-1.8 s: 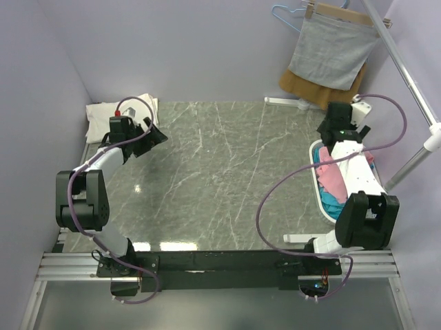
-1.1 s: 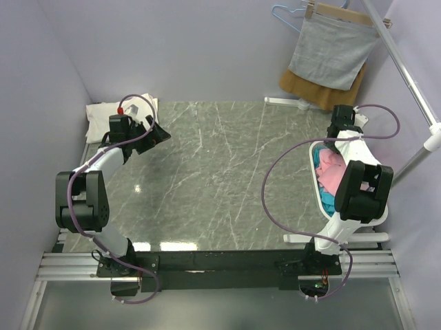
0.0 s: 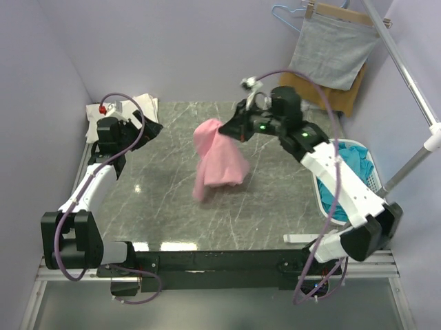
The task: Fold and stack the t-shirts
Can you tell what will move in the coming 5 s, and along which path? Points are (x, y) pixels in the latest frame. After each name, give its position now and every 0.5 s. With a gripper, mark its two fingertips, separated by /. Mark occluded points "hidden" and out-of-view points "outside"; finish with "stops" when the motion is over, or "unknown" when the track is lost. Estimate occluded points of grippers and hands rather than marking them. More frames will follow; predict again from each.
pink t-shirt: (218, 159) (218, 166) (218, 173) (217, 180) (218, 182) (231, 187) (245, 195) (246, 191) (241, 182) (245, 185) (248, 188)
robot's left gripper: (146, 136)/(161, 126) (161, 157)/(176, 149) (180, 175)/(196, 169) (179, 171)/(195, 165) (179, 171)/(195, 164) (182, 172)/(198, 166) (209, 176)/(224, 174) (236, 180)/(236, 180) (217, 157)/(217, 157) (186, 134)/(186, 134) (190, 151)/(190, 151)
robot's right gripper: (220, 129)/(220, 129) (232, 145)/(243, 143) (223, 150)/(239, 147) (203, 159)/(218, 154) (216, 168)/(220, 166) (240, 164)/(240, 164) (252, 176)/(252, 176) (250, 171)/(250, 171) (241, 155)/(241, 155) (251, 150)/(266, 149) (242, 167)/(265, 162)

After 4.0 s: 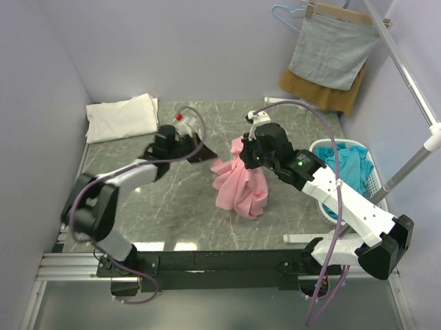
pink t-shirt: (241, 181) (245, 185) (248, 188) (249, 188) (249, 188) (224, 168) (201, 157) (208, 171) (211, 172) stops
robot's left gripper: (217, 157)/(217, 157) (186, 134)/(186, 134) (190, 151)/(190, 151) (190, 153)/(190, 153) (189, 156)/(189, 156) (179, 152)/(187, 150) (162, 150)/(181, 144) (166, 157)/(184, 152) (169, 159)/(186, 154) stops
robot's right gripper: (241, 155)/(241, 155) (251, 150)/(266, 149) (242, 167)/(265, 162) (229, 178)/(248, 169) (235, 158)/(235, 158) (205, 114)/(205, 114) (213, 96)/(213, 96) (233, 106)/(233, 106) (256, 117)/(272, 116) (235, 179)/(248, 178) (222, 197)/(234, 197)

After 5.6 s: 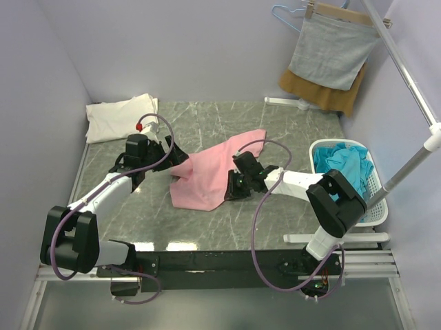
pink t-shirt: (212, 173) (215, 167) (220, 157) (224, 151) (224, 151) (214, 153) (204, 154) (207, 170) (212, 189) (218, 188) (222, 187)
robot's left gripper: (170, 162)/(188, 156) (166, 158)/(184, 153) (169, 155)/(186, 149) (180, 169)/(198, 165) (192, 160)/(196, 160) (190, 145)/(190, 145) (162, 129)/(162, 129) (164, 138)/(165, 137) (160, 173)/(182, 170) (142, 168)/(162, 160) (160, 163)/(174, 157)
robot's right gripper: (225, 198)/(228, 198) (212, 150)/(212, 150) (225, 94)/(225, 94) (249, 106)/(249, 106) (249, 110)/(249, 110) (258, 107)/(258, 107) (254, 135)/(254, 135) (259, 137)/(259, 137) (267, 150)/(267, 150) (273, 142)/(273, 142) (273, 142)/(273, 142)

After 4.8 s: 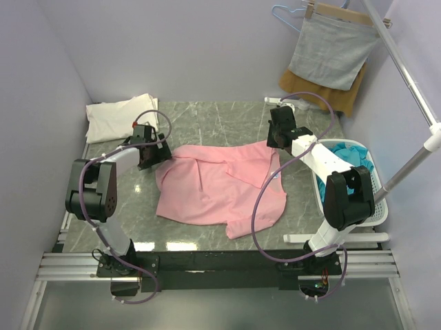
pink t-shirt: (221, 187) (223, 186) (218, 180) (214, 174) (214, 174) (214, 174) (214, 174) (214, 174) (219, 174) stops
robot's left gripper: (151, 166)/(171, 158) (179, 164)/(179, 164) (141, 125)/(163, 117) (143, 161)/(163, 154) (157, 151)/(175, 143) (160, 151)/(178, 144) (161, 152)/(179, 144) (162, 149)/(180, 142) (161, 128)/(177, 120) (164, 130)/(181, 125) (182, 133)/(182, 133)
robot's right gripper: (273, 142)/(273, 142) (273, 142)/(273, 142) (272, 143)/(272, 143) (269, 140)/(285, 143) (258, 154)/(269, 157) (255, 160)/(265, 163) (259, 160)/(261, 160) (264, 147)/(264, 147) (274, 136)/(274, 136) stops

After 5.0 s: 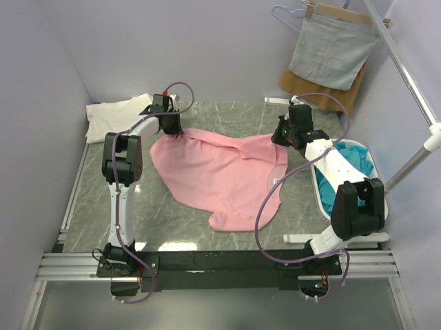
pink t-shirt: (222, 175) (216, 163) (209, 174) (205, 188) (219, 201) (214, 192) stops
robot's left gripper: (182, 133)/(182, 133) (168, 104)/(168, 104) (137, 115)/(137, 115) (112, 141)/(112, 141) (158, 148)/(158, 148) (151, 136)/(170, 129) (145, 148)/(165, 140) (143, 164)/(161, 153) (139, 159)/(154, 147) (148, 154)/(150, 152) (148, 148)/(149, 148)
robot's right gripper: (273, 138)/(273, 138) (281, 129)/(281, 129) (298, 123)/(298, 123) (308, 131)/(308, 131) (272, 133)/(272, 133) (259, 119)/(272, 124) (258, 132)/(273, 138) (258, 139)/(273, 145) (258, 140)/(272, 145) (258, 141)/(270, 145) (256, 145)/(267, 149)

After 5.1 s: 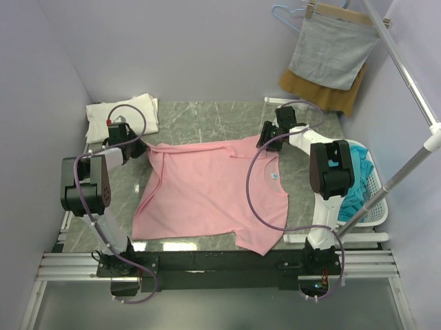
robot's left gripper: (148, 148)/(149, 147) (147, 134)/(147, 134) (146, 136)/(147, 135) (145, 139)/(148, 137) (140, 144)/(152, 136) (140, 146)/(153, 138) (138, 139)/(147, 132) (146, 138)/(146, 138) (147, 136)/(147, 136) (142, 136)/(142, 136) (145, 161)/(145, 161)
robot's right gripper: (257, 146)/(266, 149) (261, 148)/(261, 148) (263, 143)/(263, 143) (266, 138)/(271, 140) (259, 147)/(266, 150) (258, 144)/(265, 147) (257, 145)/(265, 148) (257, 146)/(265, 149) (261, 148)/(261, 148) (269, 146)/(269, 146) (272, 170)/(272, 170)

